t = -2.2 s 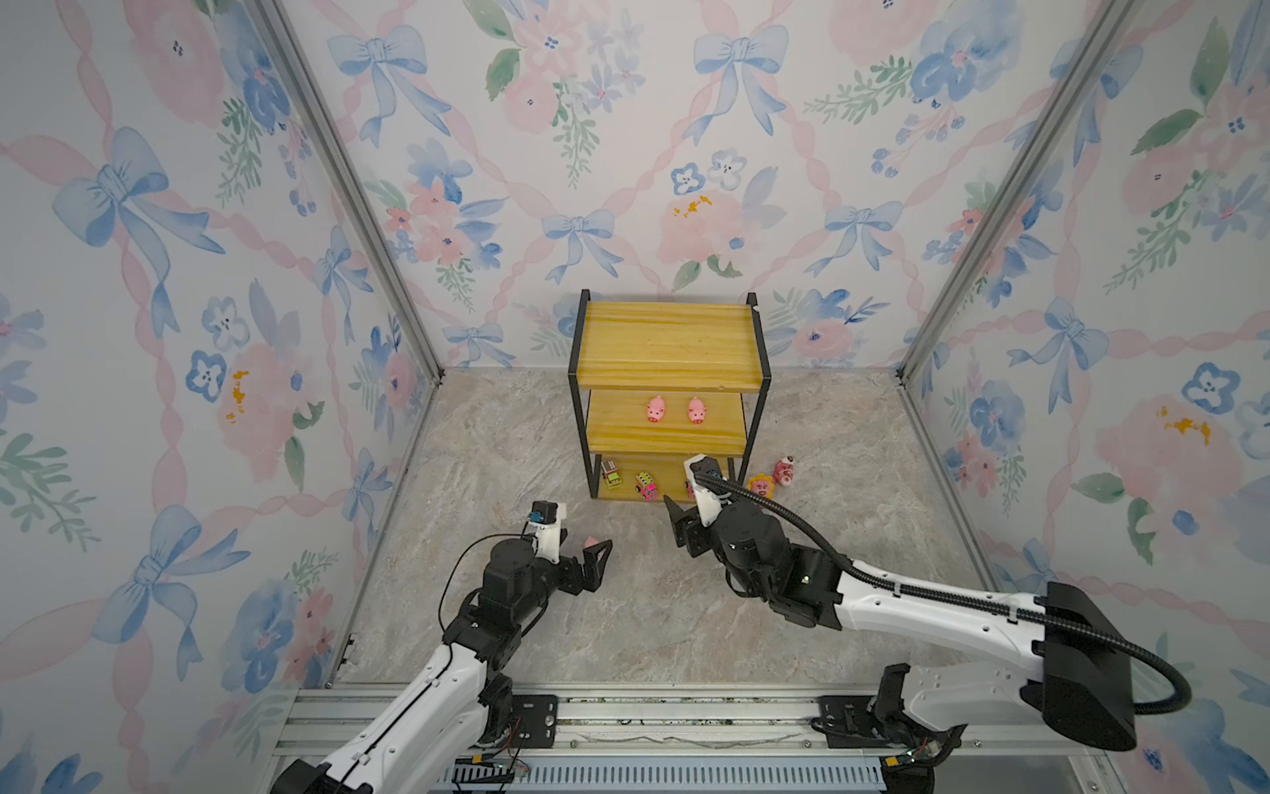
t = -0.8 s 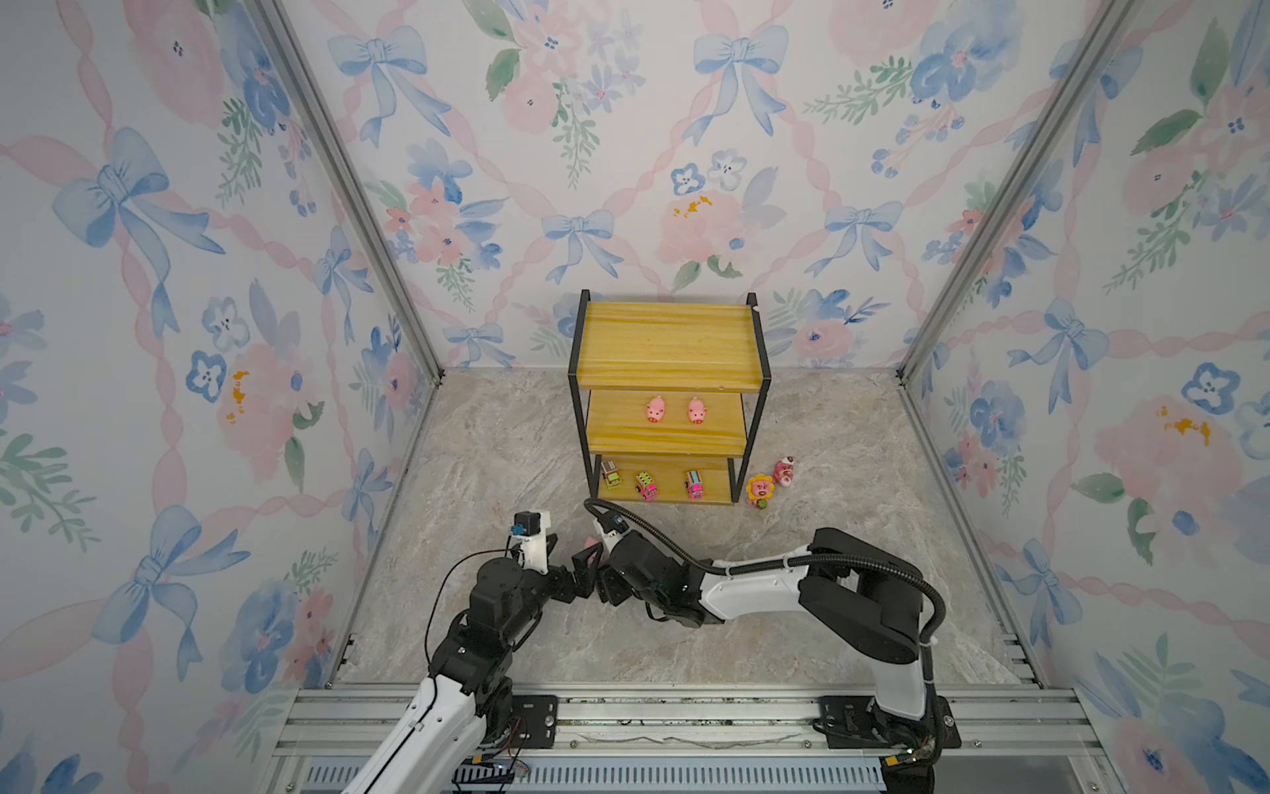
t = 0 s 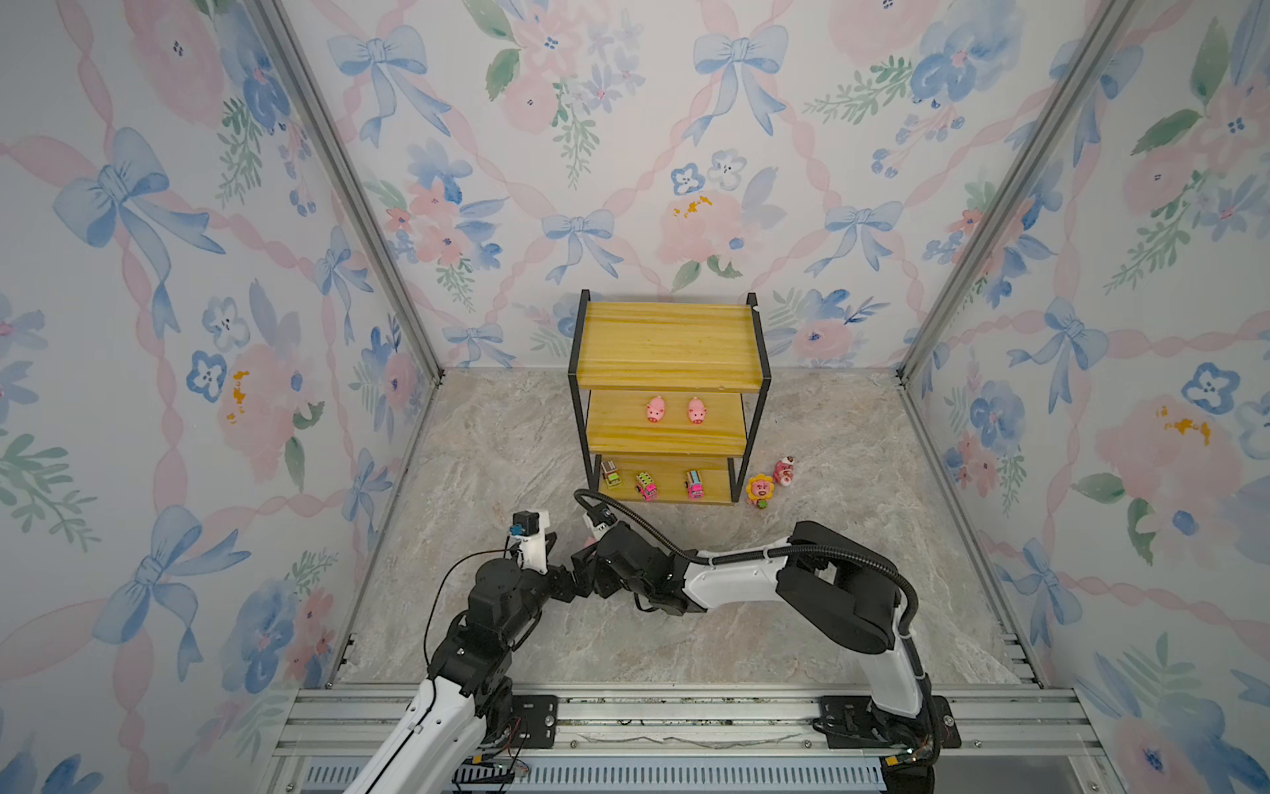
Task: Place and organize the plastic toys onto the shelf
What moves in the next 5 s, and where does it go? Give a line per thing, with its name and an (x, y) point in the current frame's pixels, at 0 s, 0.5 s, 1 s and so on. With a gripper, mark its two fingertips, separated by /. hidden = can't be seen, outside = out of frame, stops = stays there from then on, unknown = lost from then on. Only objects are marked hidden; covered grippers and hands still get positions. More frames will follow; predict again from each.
small pink pig toy: (591, 544) (591, 544) (595, 541) (612, 493) (620, 433) (615, 425) (613, 423) hidden hidden (611, 417) (611, 415)
robot's right gripper: (581, 562)/(604, 548) (583, 557)/(597, 548) (593, 557)/(604, 550) (602, 505)/(614, 497) (614, 439)/(628, 433) (610, 439)/(622, 434) (611, 429)/(623, 425) (608, 429)/(620, 425) (605, 424)/(618, 420) stops

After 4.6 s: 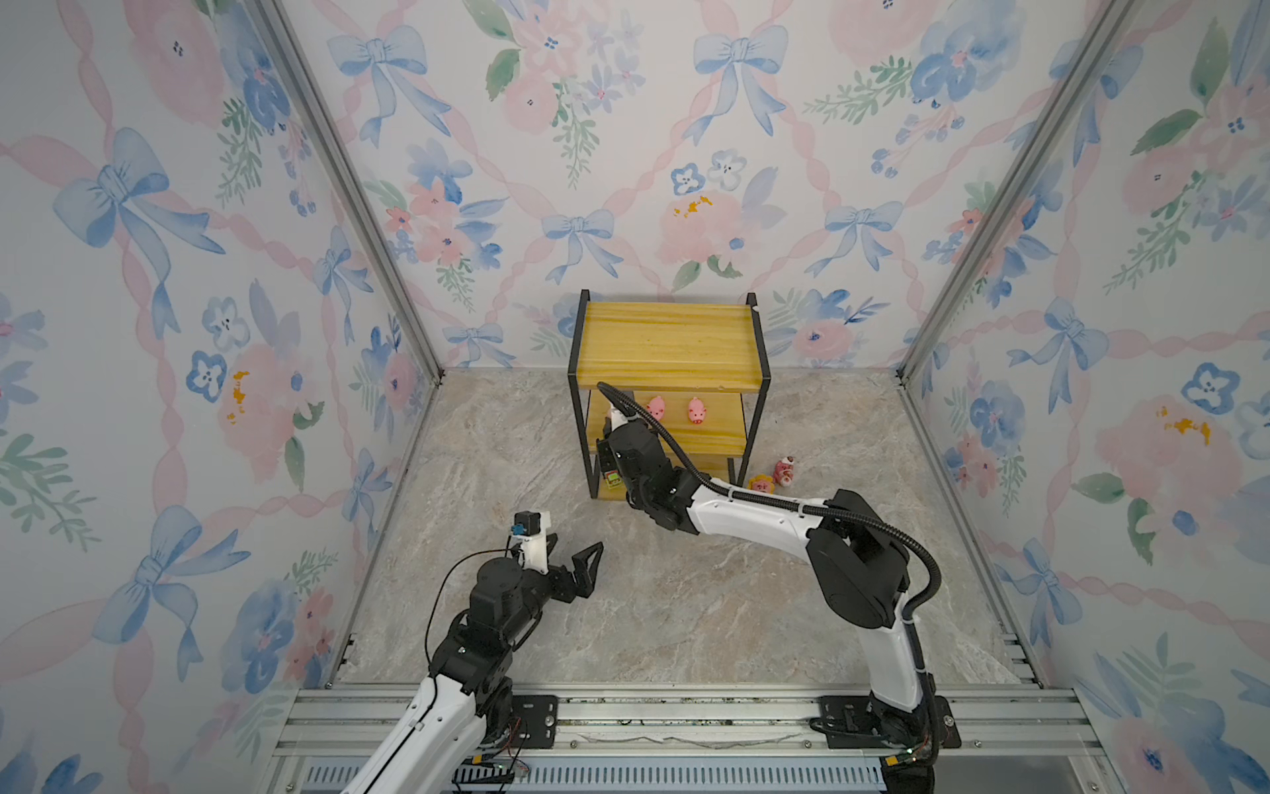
robot's left gripper: (557, 537)/(601, 546) (557, 538)/(601, 546) (558, 538)/(601, 546) (558, 538)/(601, 546) (558, 537)/(601, 546) (558, 537)/(601, 546) (566, 542)/(608, 552) (597, 543)/(633, 565) (630, 547)/(662, 579) stops
robot's right gripper: (608, 419)/(620, 416) (607, 414)/(622, 411) (601, 416)/(626, 411) (599, 417)/(632, 411) (608, 437)/(644, 428) (636, 489)/(670, 469) (836, 467)/(882, 469) (813, 488)/(852, 496) (782, 455)/(815, 461) (774, 458)/(803, 461) (771, 465)/(798, 467)

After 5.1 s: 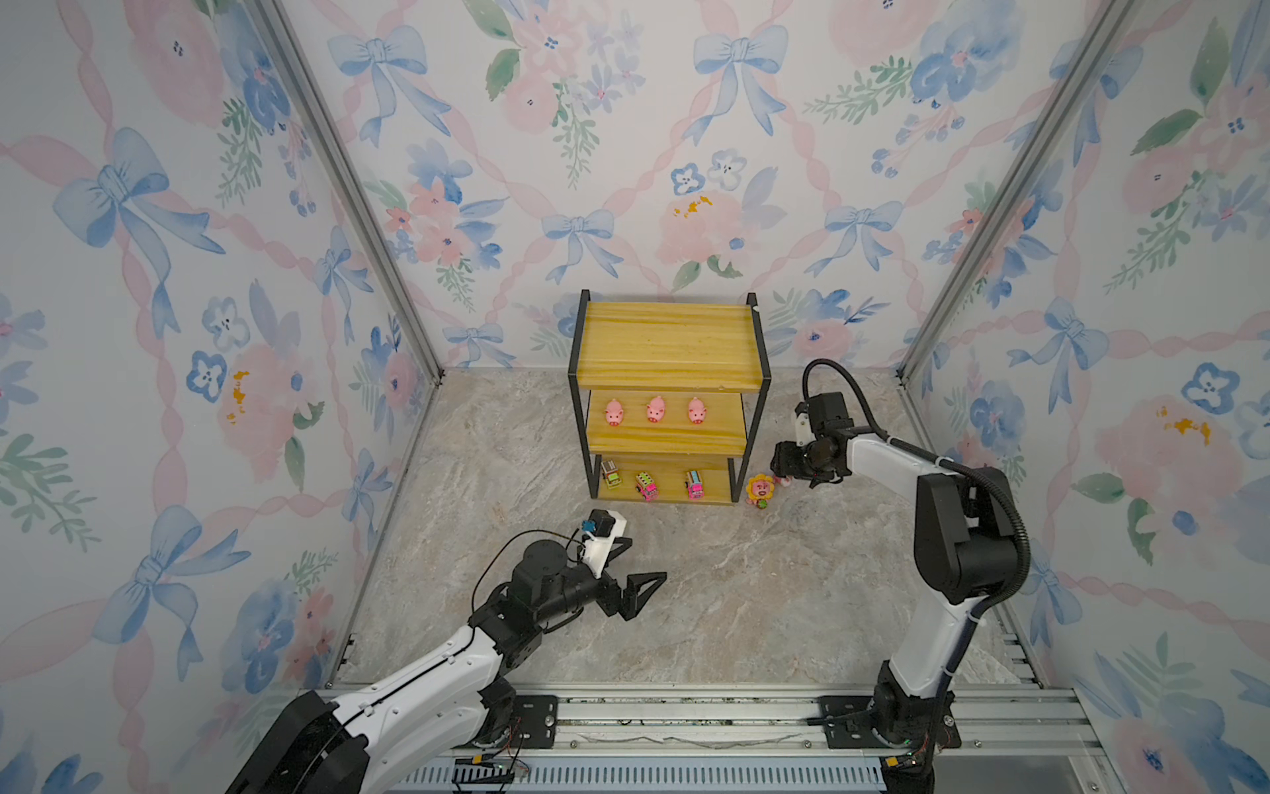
pink and white bear toy: (784, 470) (784, 470) (784, 470) (784, 469) (796, 430) (814, 394) (790, 385) (745, 352) hidden hidden hidden
robot's right gripper: (770, 467)/(796, 469) (767, 465)/(792, 468) (767, 469)/(790, 471) (772, 469)/(787, 471) (783, 443)/(799, 443) (814, 364)/(834, 361) (781, 371)/(801, 364) (733, 339)/(753, 333) (704, 343)/(724, 338) stops

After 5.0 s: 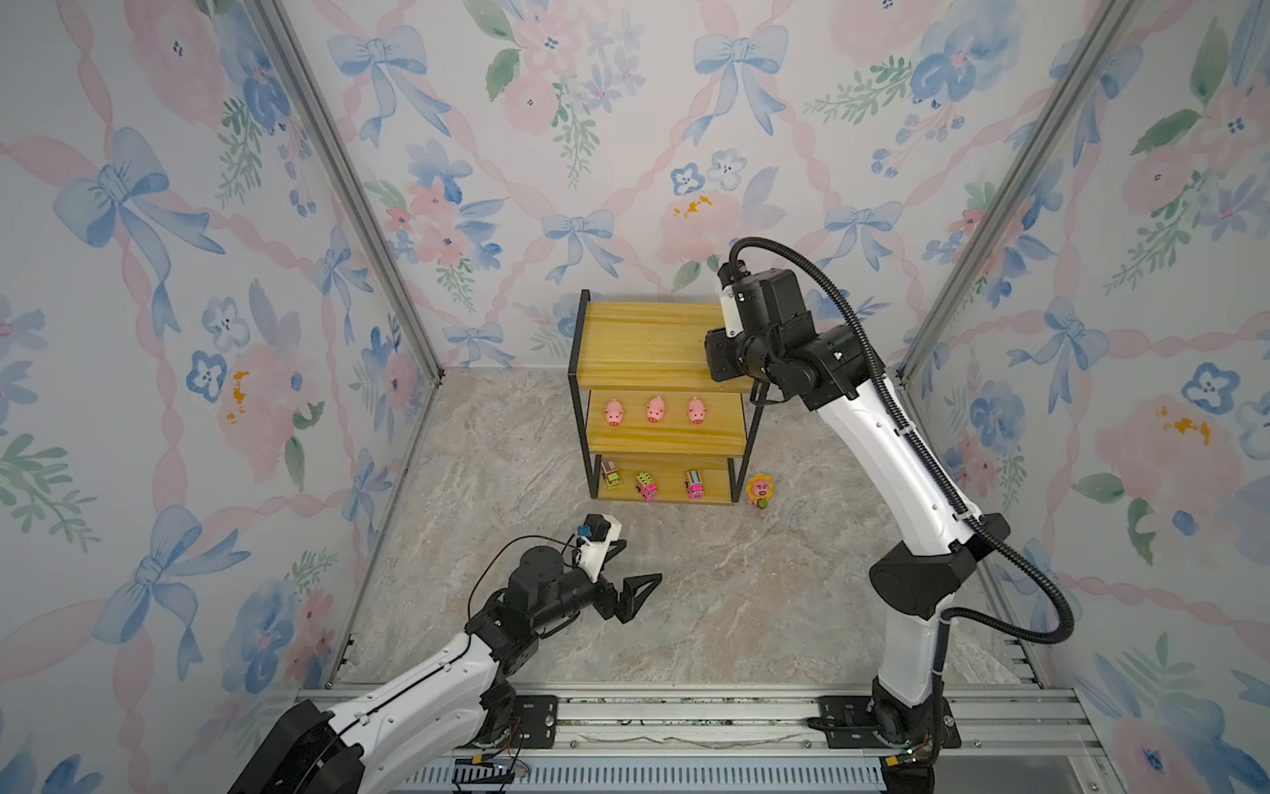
robot's right gripper: (709, 344)/(729, 339) (707, 346)/(733, 340) (700, 351)/(735, 342) (718, 354)/(760, 343) (838, 427)/(882, 434) (776, 489)/(815, 495) (751, 488)/(788, 493) (743, 482)/(779, 487) (742, 484)/(776, 488) stops

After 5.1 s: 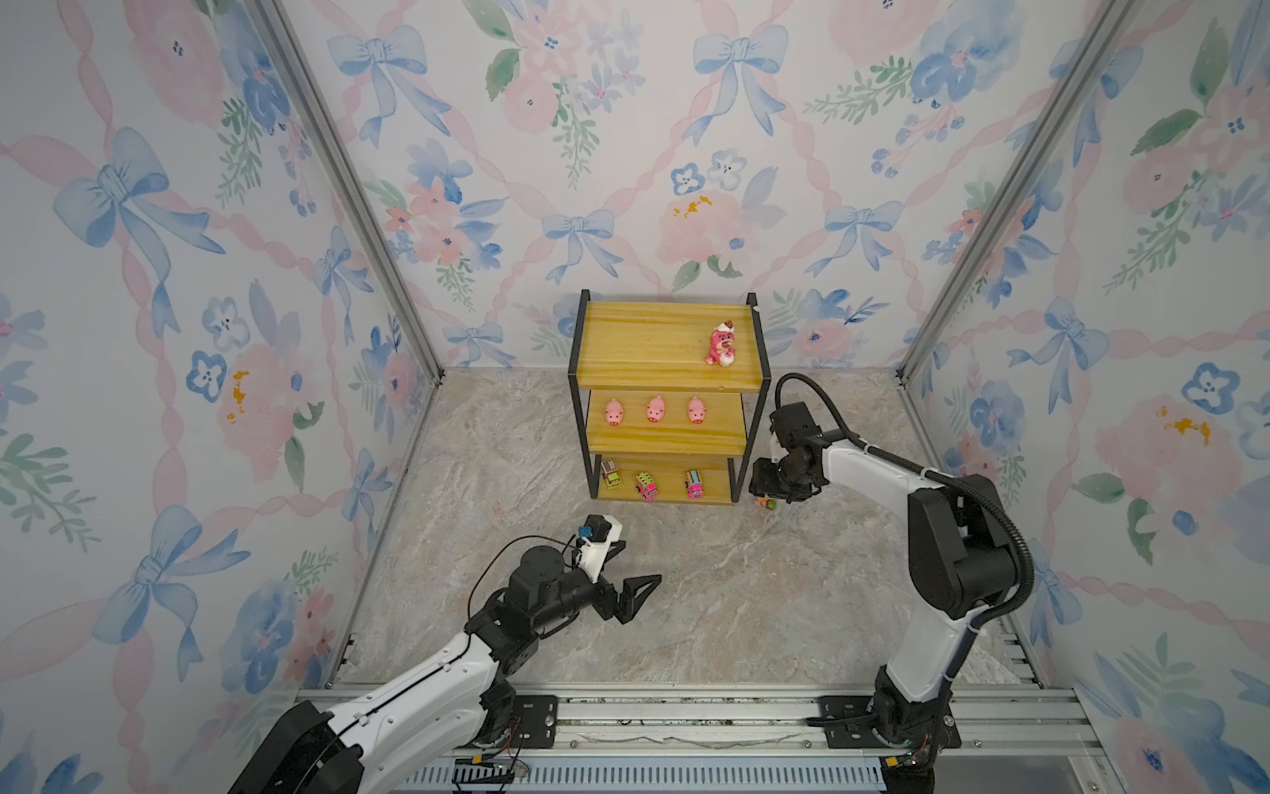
yellow sunflower toy with pink face: (766, 492) (794, 427) (818, 371) (710, 346) (657, 345) (639, 351) hidden hidden hidden (642, 338) (639, 339)
robot's right gripper: (751, 489)/(774, 492) (784, 424)/(811, 426) (800, 359)/(831, 357) (686, 330)/(714, 323) (643, 338)/(669, 331) (624, 346)/(649, 339) (623, 348)/(649, 341) (625, 347)/(650, 341) (630, 344)/(659, 337) stops

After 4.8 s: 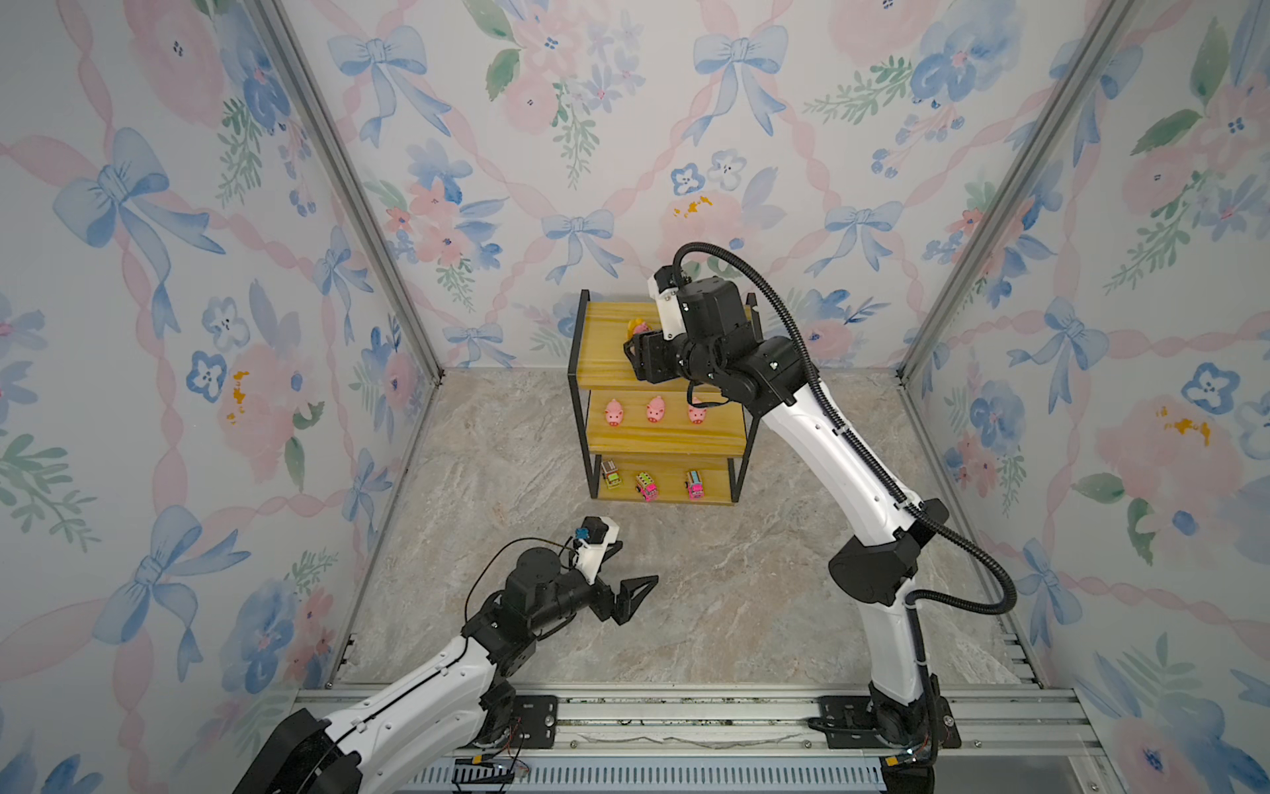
robot's left gripper: (623, 545)/(656, 579) (622, 545)/(656, 579) (622, 545)/(656, 579) (622, 544)/(656, 578) (623, 543)/(656, 578) (622, 543)/(656, 577) (622, 543)/(655, 578) (595, 505)/(638, 532) (536, 476)/(589, 489) (497, 473)/(551, 477) (485, 482)/(537, 482)
robot's right gripper: (627, 346)/(660, 338) (625, 353)/(659, 344) (621, 357)/(656, 348) (622, 359)/(657, 349) (618, 363)/(652, 353) (614, 365)/(648, 356) (614, 371)/(650, 360) (758, 393)/(803, 378) (839, 473)/(895, 468) (814, 503)/(862, 501) (816, 478)/(865, 479)

